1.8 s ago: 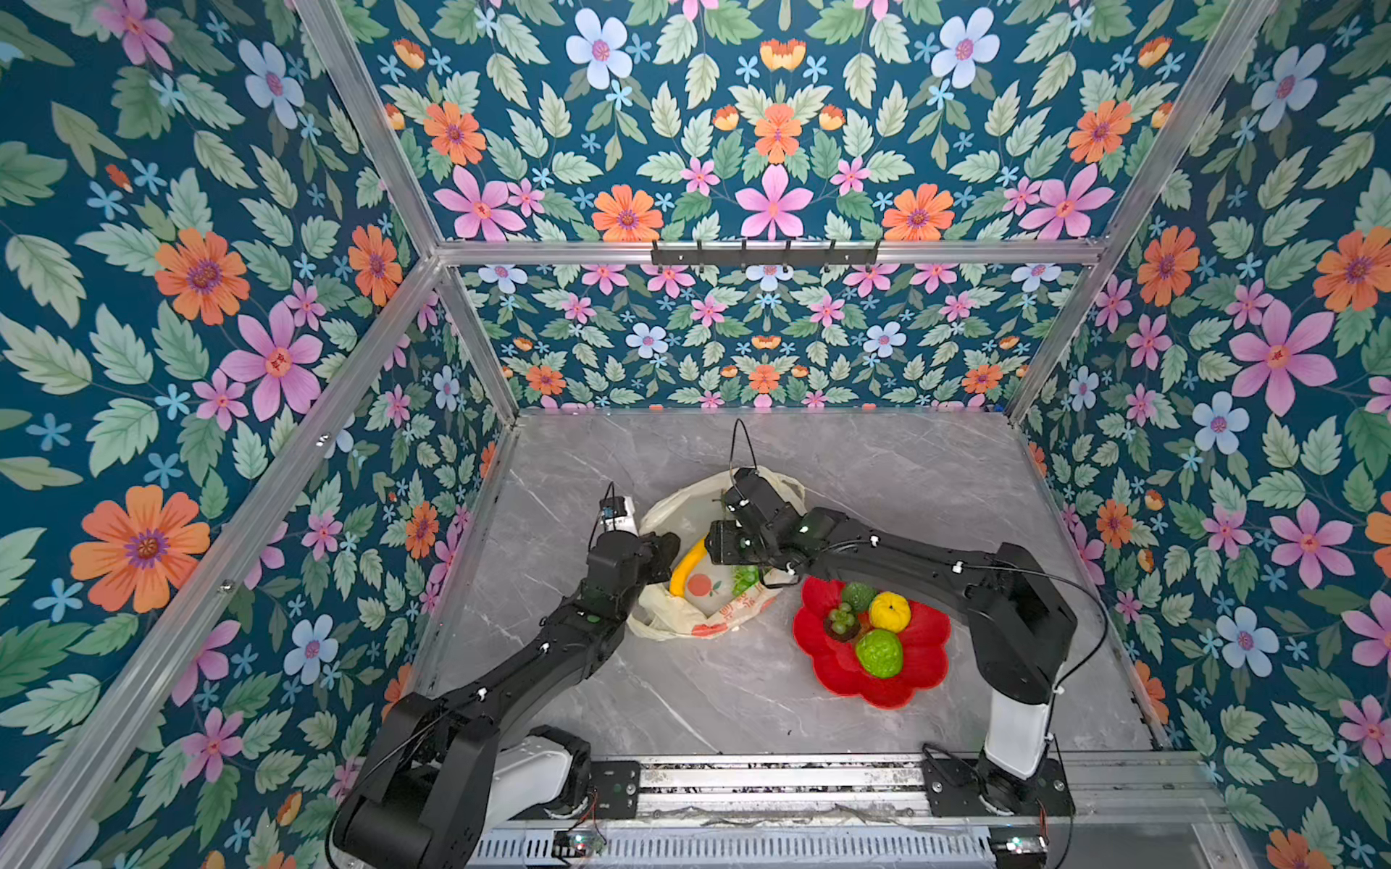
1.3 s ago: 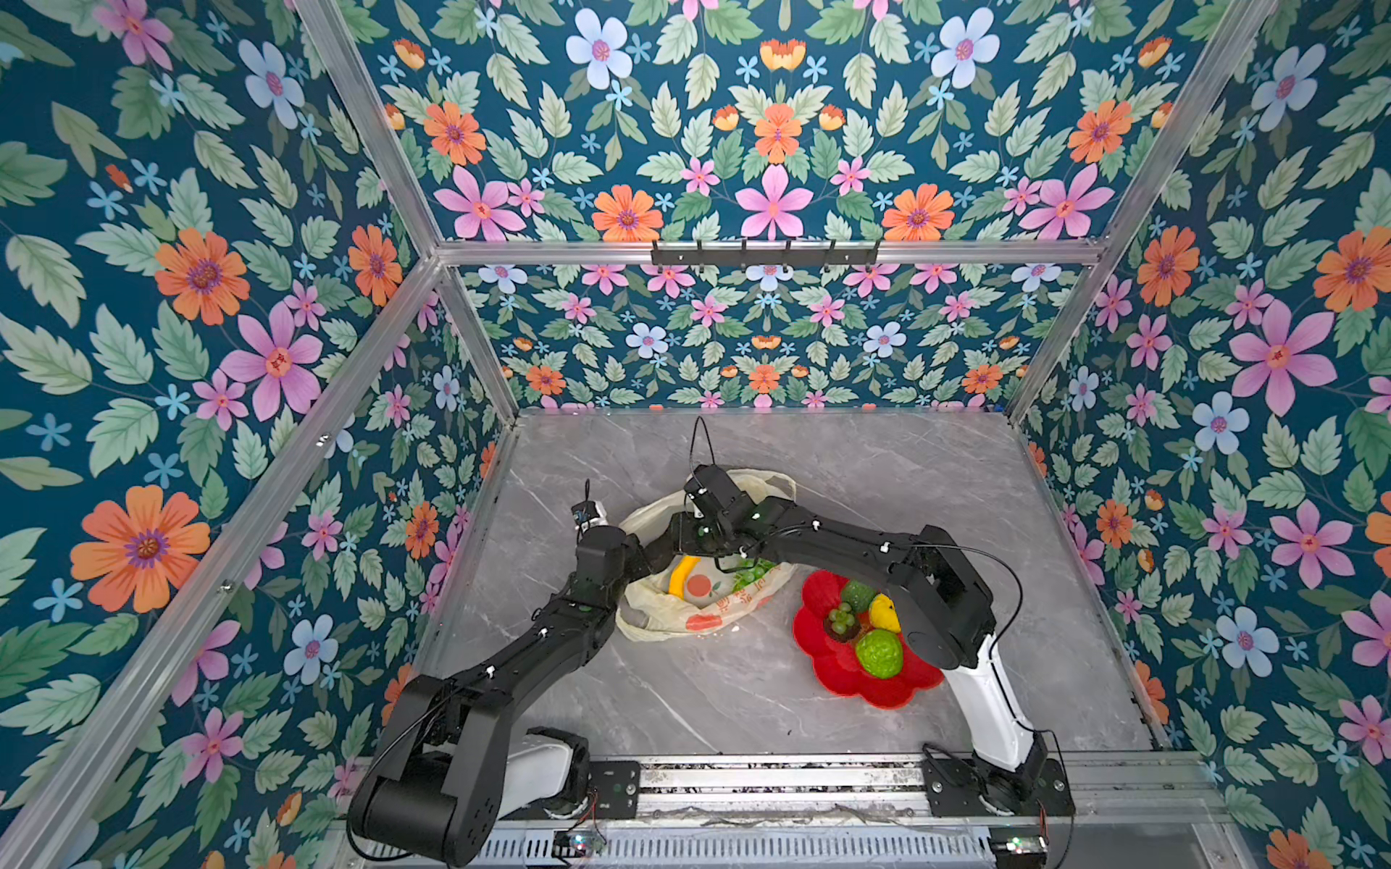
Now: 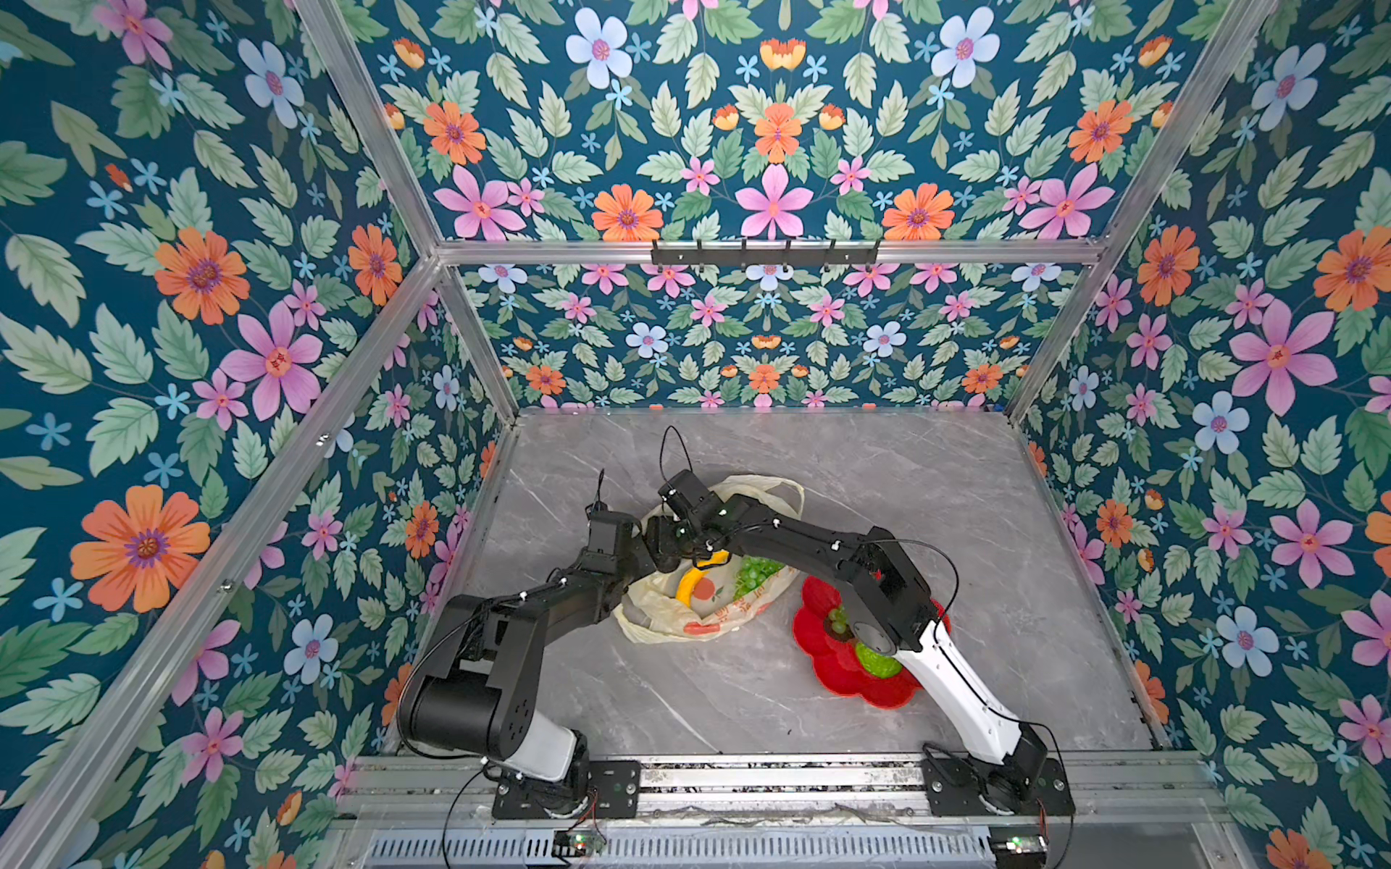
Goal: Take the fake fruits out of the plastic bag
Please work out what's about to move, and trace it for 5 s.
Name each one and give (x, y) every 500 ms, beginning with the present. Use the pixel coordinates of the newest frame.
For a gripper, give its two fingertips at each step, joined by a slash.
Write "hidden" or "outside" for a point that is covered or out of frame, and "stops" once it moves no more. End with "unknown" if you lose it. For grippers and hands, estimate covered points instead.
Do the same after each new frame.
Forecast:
dark avocado: hidden hidden (675, 563) (700, 576) hidden hidden hidden hidden hidden hidden (898, 643)
right gripper: (654, 537)/(665, 565) (656, 541)/(667, 567) (667, 545)/(677, 571) (700, 560)/(709, 588) (768, 590)/(776, 618) (833, 607)/(844, 635) (884, 613)/(893, 641) (896, 623)/(908, 651) (893, 628)/(908, 656) stops

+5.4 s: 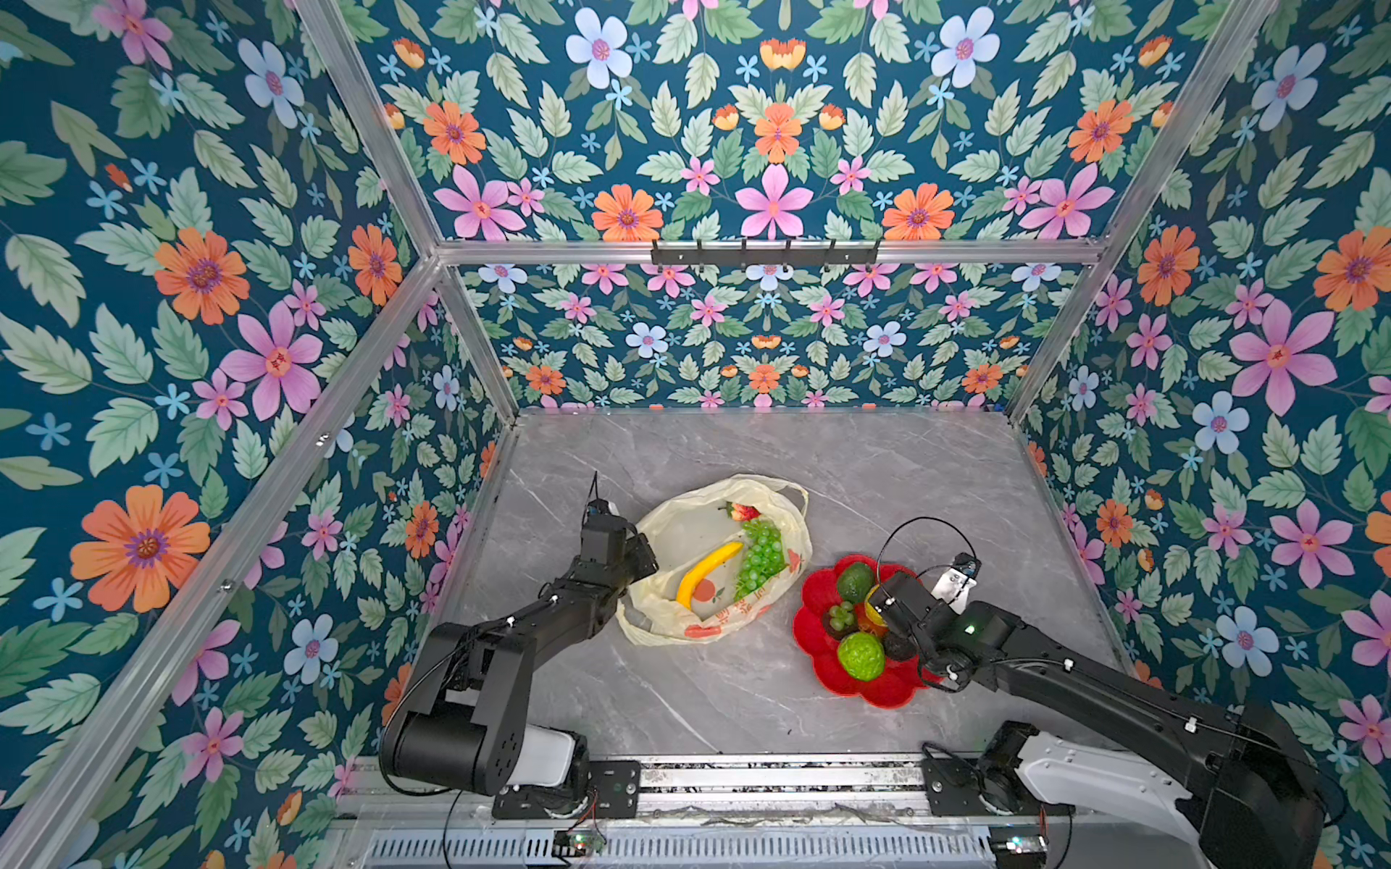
right gripper: (878, 615)/(898, 654) (874, 595)/(887, 634) (761, 526)/(765, 563) (719, 524)/(735, 552) (722, 515)/(743, 537) (725, 513)/(745, 529) (727, 513)/(744, 527) (725, 516)/(740, 530) (723, 528)/(739, 544) (735, 541)/(751, 560) (768, 557)/(781, 579)

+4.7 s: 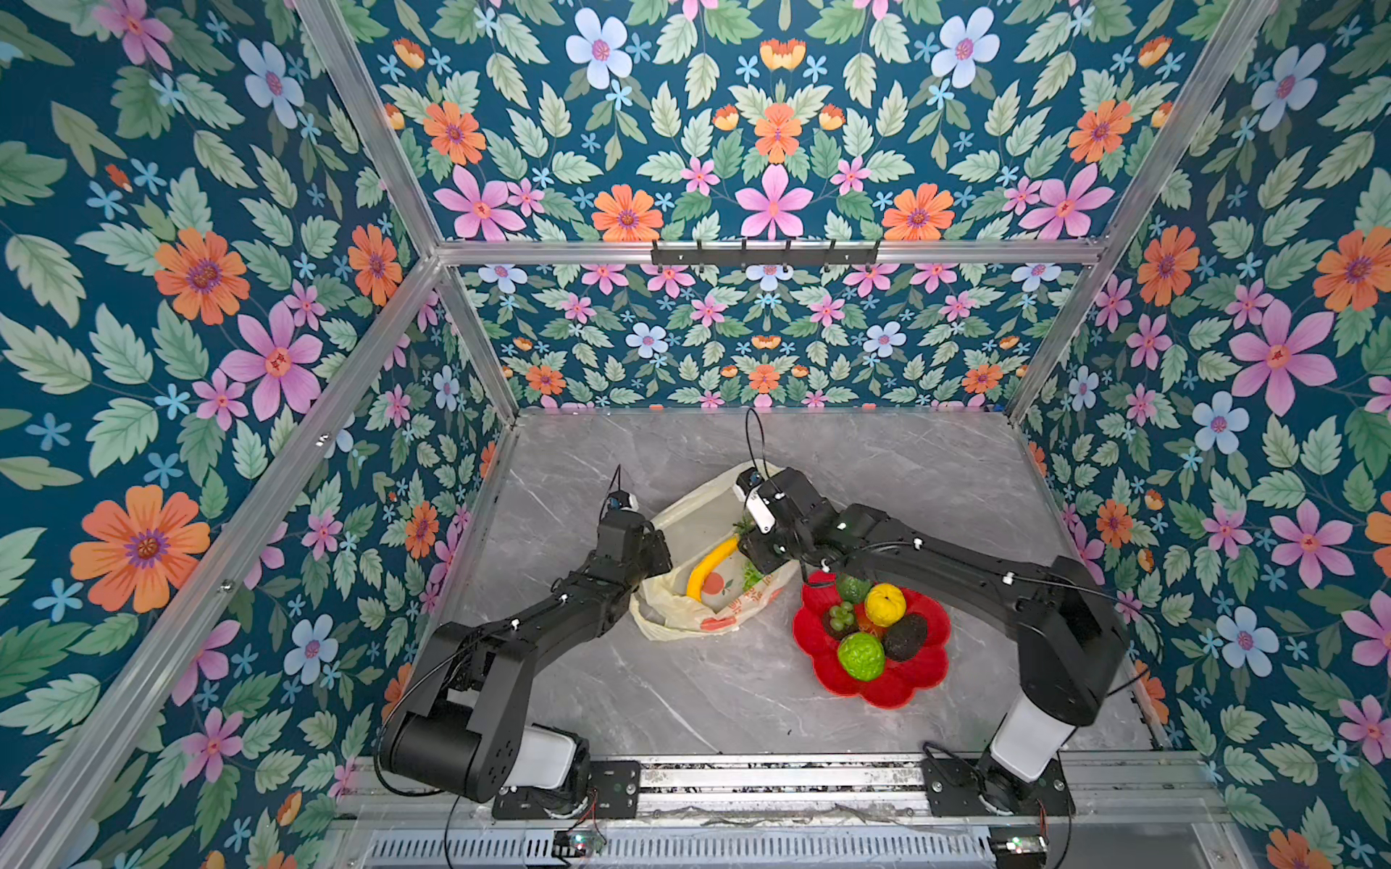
red strawberry: hidden hidden (853, 585) (867, 604) stops
right gripper: (741, 547)/(756, 567) (798, 564)/(810, 586) (847, 580)/(855, 604) (866, 598)/(871, 622) (871, 605)/(875, 629) (869, 605)/(875, 633) (868, 598)/(873, 629) (869, 587)/(872, 619) (796, 543)/(800, 578) (717, 541)/(721, 578) (699, 547)/(713, 582)

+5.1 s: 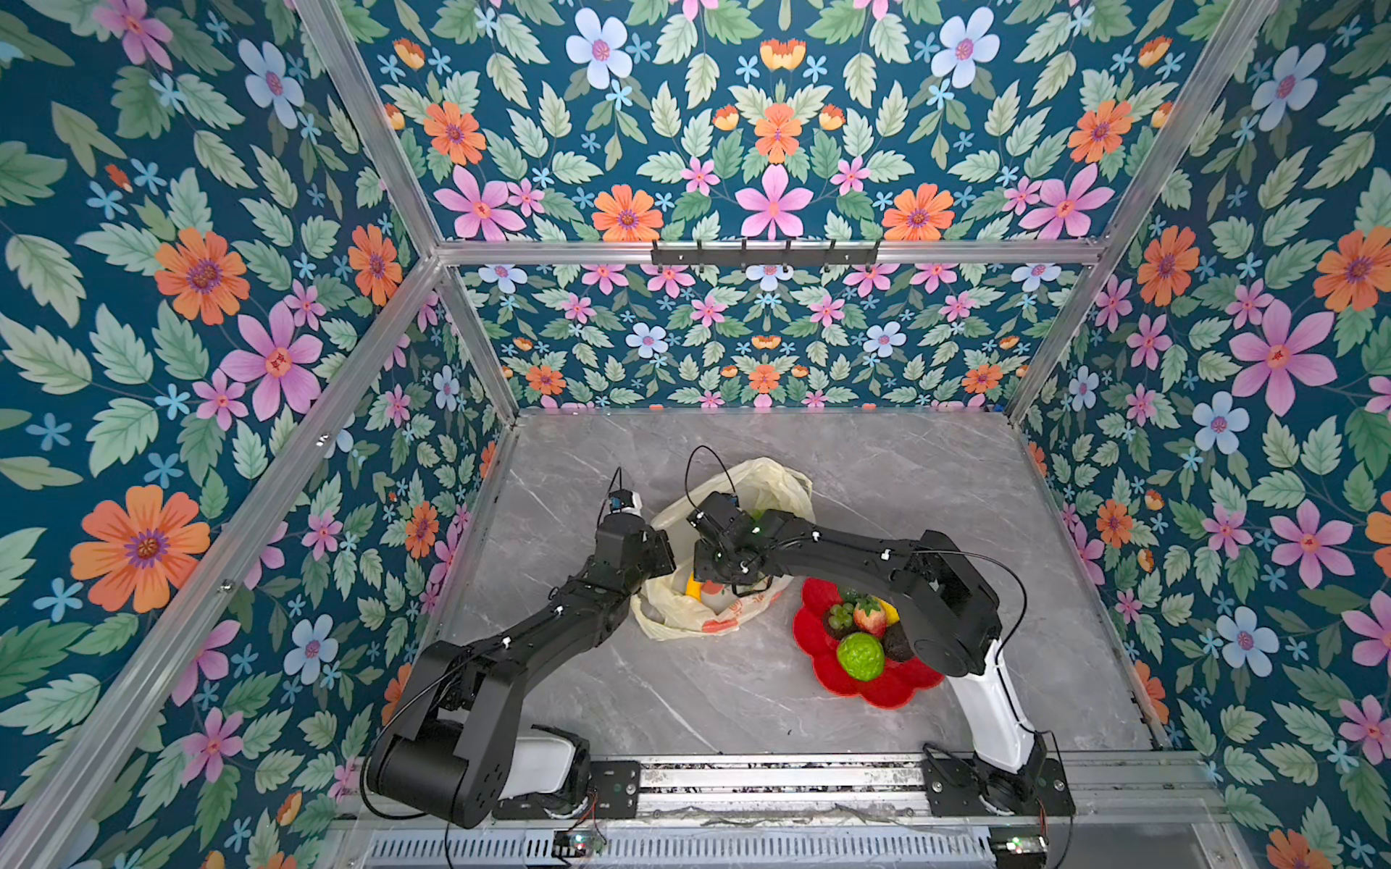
yellow banana: (704, 561) (704, 559) (708, 562) (706, 556) (703, 548) (719, 550) (750, 558) (808, 597) (835, 619) (847, 633) (835, 636)
right gripper: (695, 547)/(713, 582) (692, 547)/(715, 573) (693, 551)/(713, 566) (691, 545)/(711, 558) (688, 538)/(708, 549) (704, 540)/(723, 550) (734, 552)/(754, 560) (788, 586)/(810, 594) (812, 608)/(835, 612) (822, 622)/(845, 622) (809, 627)/(835, 625)

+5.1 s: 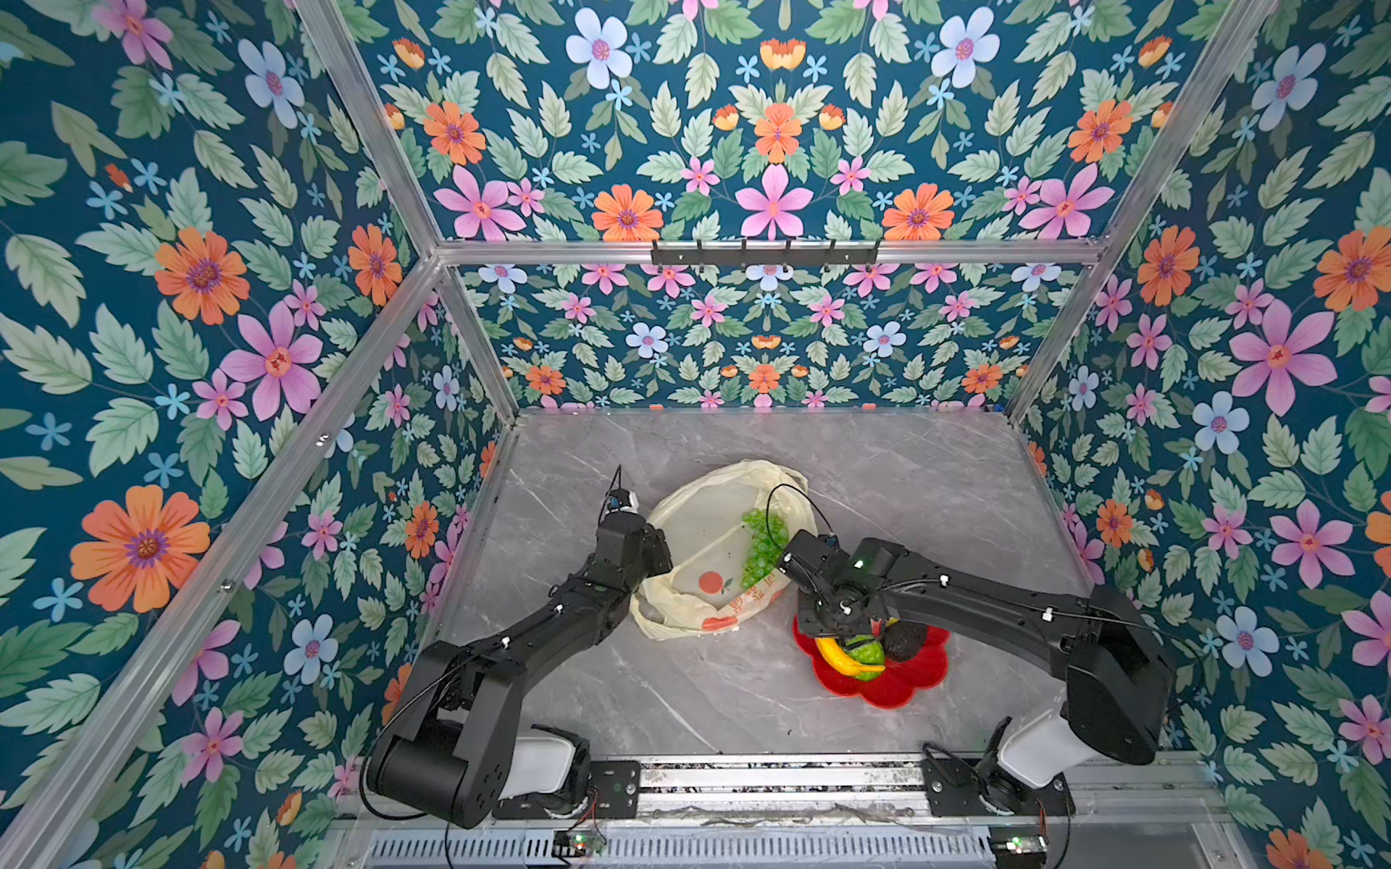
right gripper: (806, 628)/(832, 626) (800, 632)/(830, 628) (800, 625)/(838, 624) (779, 600)/(821, 605) (733, 566)/(774, 577) (713, 562)/(756, 570) (722, 565)/(760, 566) (734, 568)/(761, 563) (742, 569)/(759, 563) stops

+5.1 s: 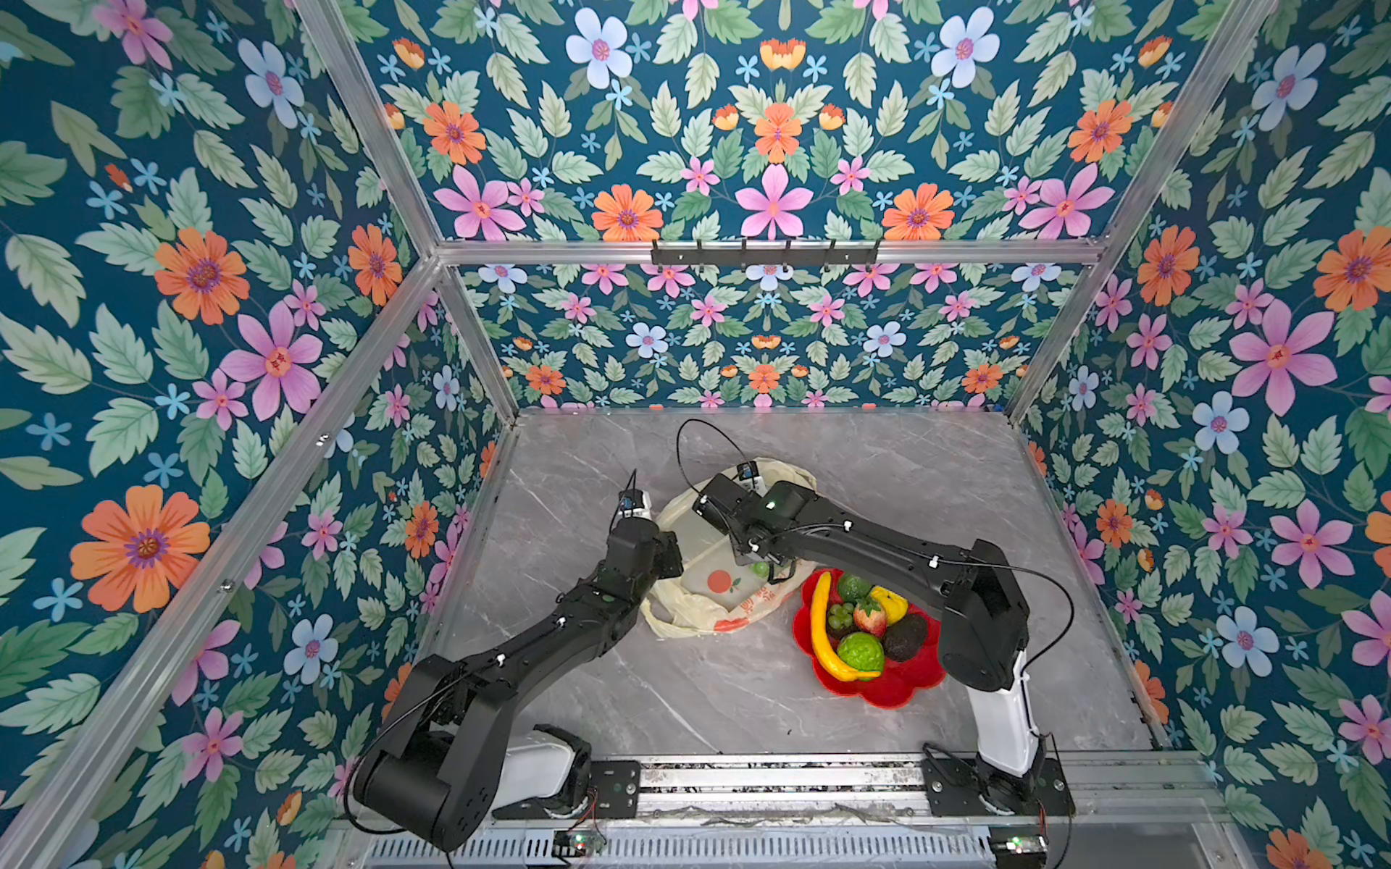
green grape bunch: (767, 547) (772, 550) (785, 545) (826, 570) (868, 596) (906, 621) (915, 655) (911, 663) (916, 662) (913, 649) (913, 647)
right gripper: (745, 558)/(759, 554) (759, 550)/(772, 547) (780, 543)/(793, 541) (830, 567)/(840, 570) (880, 591)/(887, 599) (926, 617)/(930, 630) (938, 643)/(943, 656) (931, 647)/(938, 658) (930, 635)/(944, 647) (908, 599)/(928, 612) (896, 595)/(924, 610)

